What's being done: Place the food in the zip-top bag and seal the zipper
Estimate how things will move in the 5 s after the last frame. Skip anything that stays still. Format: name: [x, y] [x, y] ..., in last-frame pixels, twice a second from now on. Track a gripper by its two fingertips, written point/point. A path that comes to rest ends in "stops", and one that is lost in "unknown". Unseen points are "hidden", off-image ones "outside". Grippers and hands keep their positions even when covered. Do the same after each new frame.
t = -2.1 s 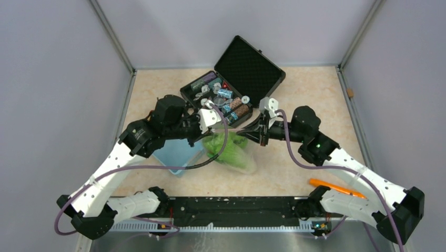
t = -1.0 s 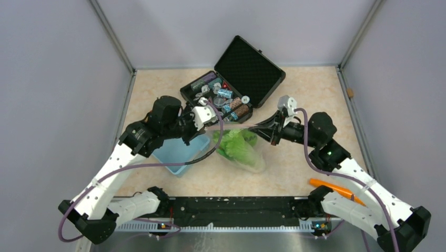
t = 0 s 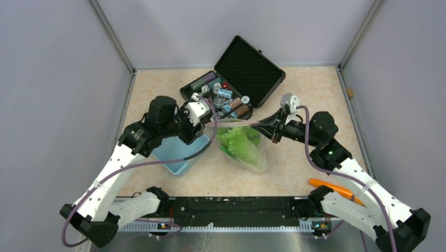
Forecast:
clear zip-top bag of vegetables: [240, 144] [254, 134] [268, 125] [246, 136] [244, 142] [244, 143] [244, 143] [244, 143] [245, 140] [247, 138] [250, 136]
robot's left gripper: [195, 123]/[202, 133] [193, 107]/[209, 123] [195, 108]/[213, 119] [189, 105]/[208, 112] [180, 104]/[200, 105] [177, 109]/[196, 107] [175, 112]/[195, 111] [174, 114]/[193, 114] [174, 115]/[194, 114] [175, 114]/[195, 115] [186, 113]/[203, 117]
robot's right gripper: [251, 124]/[251, 124] [258, 115]/[259, 115] [276, 101]/[277, 100] [247, 130]/[251, 125] [261, 111]/[275, 104] [266, 118]/[276, 113] [237, 183]/[240, 162] [227, 176]/[230, 157] [223, 175]/[226, 159] [222, 157]/[222, 157] [244, 137]/[245, 136]

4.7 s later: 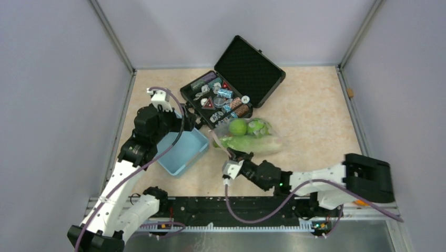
clear zip-top bag of vegetables: [247, 137] [253, 135] [255, 134] [253, 137] [249, 138] [241, 138] [237, 141] [236, 141] stops
robot's left gripper: [177, 115]/[196, 115] [193, 110]/[209, 118] [208, 120]/[217, 136] [216, 125]/[220, 142] [220, 126]/[223, 139] [221, 131]/[221, 131] [214, 124]/[214, 124] [221, 128]/[221, 128] stops
robot's right gripper: [227, 148]/[227, 148] [257, 129]/[257, 129] [259, 125]/[259, 124] [259, 126]/[259, 125] [259, 126]/[259, 126] [260, 126]/[260, 126] [262, 129]/[262, 129] [258, 136]/[263, 117] [233, 143]/[235, 121] [231, 141]/[234, 118] [226, 141]/[227, 118]

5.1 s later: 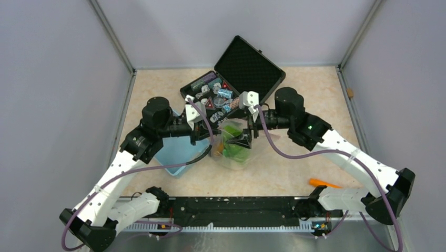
robot's left gripper: [222, 130]/[222, 130] [221, 131]/[221, 131] [221, 131]/[221, 131] [219, 117]/[223, 138] [225, 123]/[230, 141] [231, 121]/[233, 134] [235, 124]/[237, 129] [239, 129]/[239, 129] stops
robot's right gripper: [225, 141]/[226, 118] [224, 141]/[223, 121] [223, 134]/[223, 130] [226, 132]/[226, 132] [234, 130]/[234, 129] [234, 128]/[234, 127] [235, 128]/[235, 128] [237, 130]/[239, 119] [238, 130]/[239, 115] [244, 148]/[242, 132] [236, 129]/[236, 116]

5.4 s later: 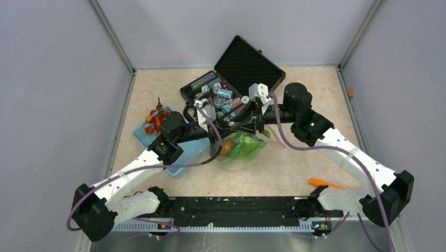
robot's left gripper: [240, 128]/[240, 128] [240, 129]/[240, 129] [240, 128]/[240, 128] [237, 127]/[237, 127] [241, 126]/[242, 132] [246, 129]/[246, 129] [243, 125]/[243, 125] [246, 129]/[246, 129] [246, 127]/[246, 127] [246, 126]/[246, 126] [248, 120]/[251, 136]
robot's right gripper: [229, 128]/[229, 122] [230, 126]/[230, 123] [231, 125]/[231, 125] [235, 125]/[235, 124] [237, 124]/[237, 123] [237, 123]/[237, 122] [242, 124]/[242, 124] [242, 122]/[242, 121] [244, 124]/[244, 123] [248, 125]/[248, 124] [248, 122]/[248, 121]

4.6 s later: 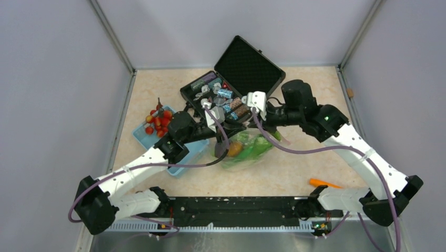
robot's left gripper: [246, 126]/[246, 127] [250, 118]/[253, 133] [255, 128]/[255, 128] [251, 126]/[251, 126] [251, 128]/[251, 128] [250, 129]/[250, 129] [248, 128]/[248, 128] stops

